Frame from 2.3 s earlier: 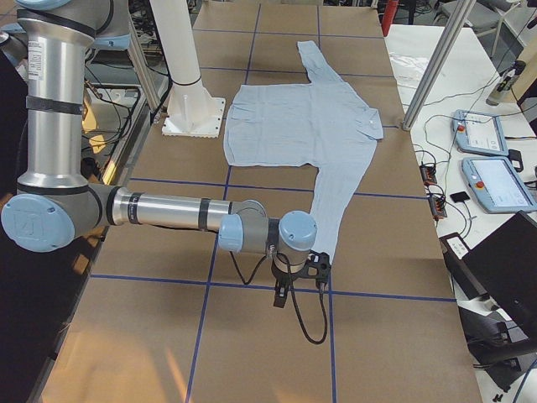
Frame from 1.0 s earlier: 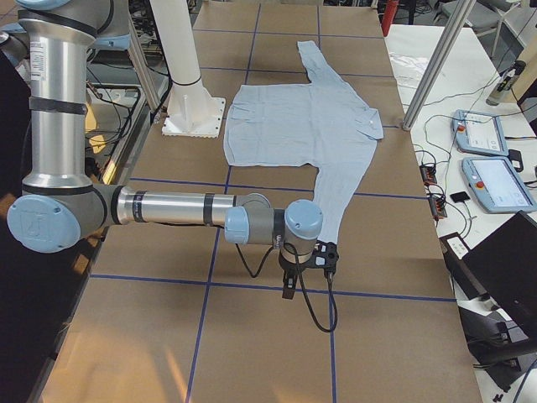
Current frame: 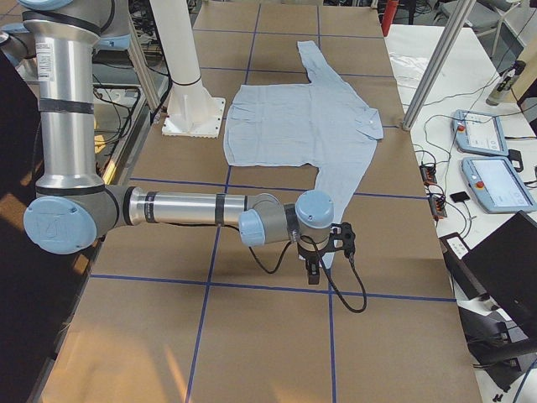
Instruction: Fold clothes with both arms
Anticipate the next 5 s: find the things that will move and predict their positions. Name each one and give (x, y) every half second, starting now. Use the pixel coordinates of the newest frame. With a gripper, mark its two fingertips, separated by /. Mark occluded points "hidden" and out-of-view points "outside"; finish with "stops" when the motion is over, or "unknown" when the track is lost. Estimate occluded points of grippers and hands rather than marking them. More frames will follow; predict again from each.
robot's right gripper: (309, 247)/(312, 276) (307, 240)/(311, 267) (308, 241)/(313, 267) (313, 242)/(317, 266) (312, 246)/(315, 268) (309, 247)/(312, 265) (307, 246)/(309, 262) (308, 246)/(310, 261) (309, 248)/(310, 260) (308, 250)/(309, 262) (307, 252)/(308, 264)

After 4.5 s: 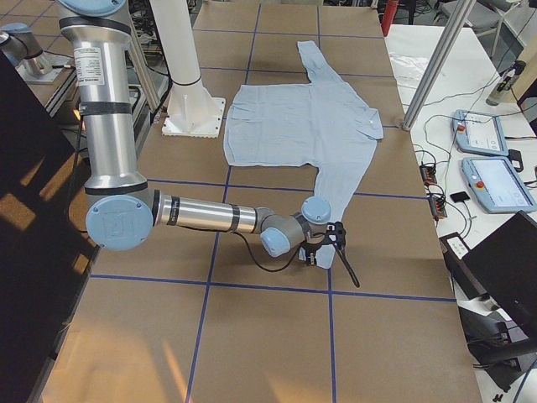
light blue long-sleeved shirt: (309, 135) (309, 136) (309, 136) (309, 136) (309, 135) (308, 132) (308, 129) (306, 125) stops
robot's right gripper: (308, 250)/(309, 262) (307, 252)/(308, 264) (306, 254)/(307, 263) (310, 256)/(310, 260) (315, 252)/(315, 253) (324, 207)/(325, 208) (334, 136)/(334, 137) (332, 97)/(333, 98) (328, 93)/(328, 93) (324, 92)/(325, 94) (322, 80)/(326, 94)

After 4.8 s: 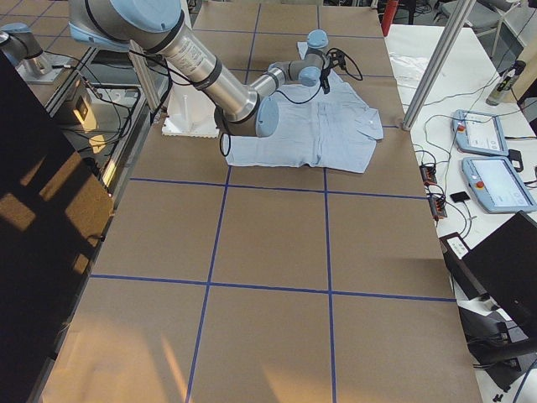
robot's left gripper: outside outside (307, 8)/(307, 14) (302, 25)/(305, 30) (300, 32)/(303, 38) (298, 37)/(300, 43) (297, 39)/(299, 45) (297, 41)/(299, 45) stops
robot's right gripper: (323, 84)/(326, 93) (320, 77)/(324, 92) (316, 83)/(318, 97) (310, 95)/(312, 110) stops

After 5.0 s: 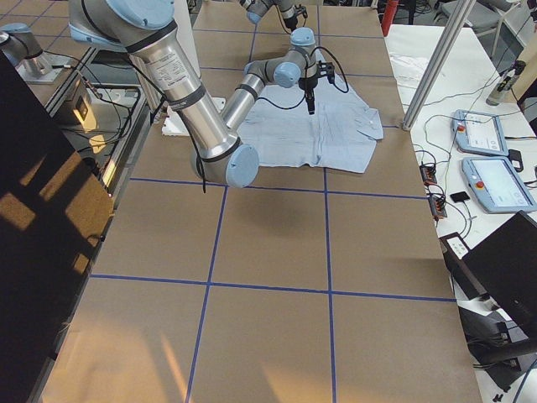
robot's left gripper: (298, 44)/(298, 44) (300, 44)/(300, 44) (307, 40)/(307, 40) (327, 40)/(327, 40) (336, 56)/(337, 56) (325, 85)/(325, 85) (315, 98)/(315, 98) (315, 112)/(317, 112) (311, 106)/(316, 109) (302, 91)/(306, 94) (290, 74)/(294, 79)
robot's right gripper: (309, 99)/(312, 114) (311, 99)/(313, 115) (312, 105)/(314, 121) (313, 122)/(316, 138) (313, 140)/(317, 157) (314, 142)/(317, 160) (314, 143)/(318, 160) (314, 143)/(318, 160) (312, 142)/(316, 159) (302, 143)/(304, 161) (278, 144)/(278, 161)

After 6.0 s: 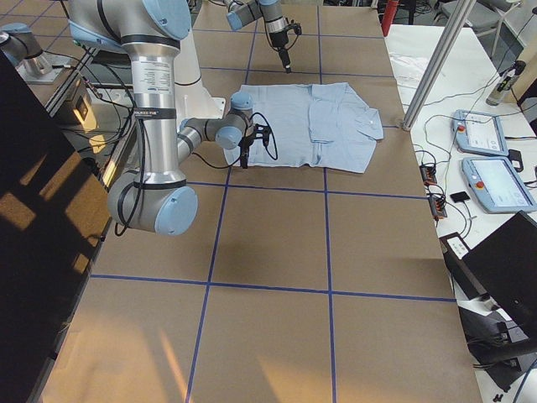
robot's left gripper: (286, 68)/(289, 74) (286, 68)/(289, 73) (286, 68)/(289, 73) (286, 68)/(289, 73) (286, 68)/(289, 73) (286, 68)/(289, 73) (286, 69)/(288, 73) (271, 75)/(273, 81) (250, 80)/(252, 88) (246, 82)/(248, 88) (246, 83)/(247, 89)
robot's right gripper: (247, 152)/(246, 168) (242, 154)/(240, 168) (239, 157)/(237, 169) (237, 160)/(236, 168) (236, 164)/(235, 167) (236, 164)/(236, 166) (237, 160)/(237, 160) (244, 157)/(244, 157) (246, 156)/(246, 156) stops

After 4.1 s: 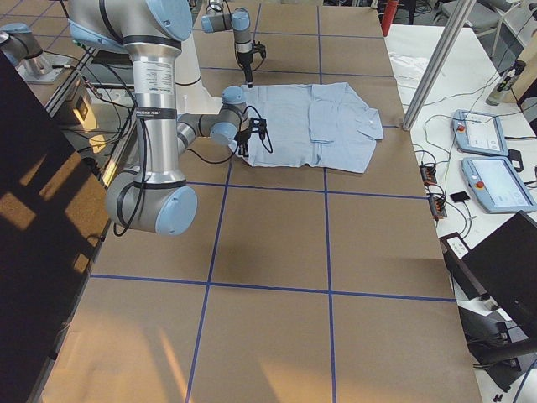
light blue long-sleeved shirt: (305, 126) (305, 126) (305, 126) (305, 126) (305, 126) (305, 126) (305, 126) (309, 126) (312, 125) (315, 125) (318, 124)
robot's left gripper: (248, 81)/(250, 88) (246, 82)/(248, 88) (246, 83)/(247, 89) (245, 84)/(247, 90) (245, 85)/(246, 90) (245, 86)/(246, 89) (245, 87)/(246, 88) (247, 85)/(247, 85) (258, 77)/(258, 77) (261, 75)/(261, 76) (261, 74)/(261, 74)
robot's right gripper: (246, 156)/(246, 156) (246, 154)/(246, 154) (246, 153)/(246, 153) (246, 153)/(246, 153) (246, 153)/(246, 153) (246, 153)/(246, 153) (247, 153)/(247, 153) (250, 148)/(250, 148) (260, 142)/(260, 142) (264, 141)/(264, 141) (268, 139)/(268, 139)

